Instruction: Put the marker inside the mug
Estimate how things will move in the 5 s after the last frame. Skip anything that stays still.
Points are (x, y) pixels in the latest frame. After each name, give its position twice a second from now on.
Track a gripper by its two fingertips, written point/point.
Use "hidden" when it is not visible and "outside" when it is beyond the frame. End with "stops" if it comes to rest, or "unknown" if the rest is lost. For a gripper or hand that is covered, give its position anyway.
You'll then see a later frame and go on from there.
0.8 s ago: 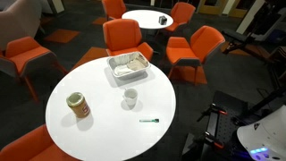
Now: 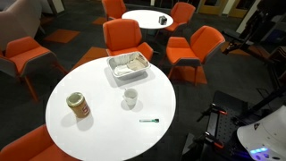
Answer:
green marker: (149, 121) (149, 121) (149, 121) (149, 121) (149, 121) (149, 121) (149, 121) (150, 114) hidden hidden hidden
gripper: (239, 39)/(241, 49) (209, 75)/(214, 90) (185, 97)/(190, 113) (171, 102)/(175, 116) (164, 108)/(167, 121) (161, 115)/(163, 127) (158, 119)/(158, 123) (156, 116)/(156, 119) (163, 96)/(163, 99) (160, 86)/(161, 89) (153, 87)/(154, 89)

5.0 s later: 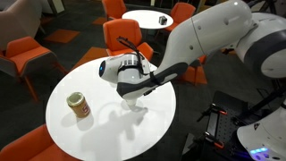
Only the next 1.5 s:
gripper: (153, 87)/(154, 89) (143, 87)/(144, 93) (130, 74)/(129, 86) (132, 60)/(128, 71)

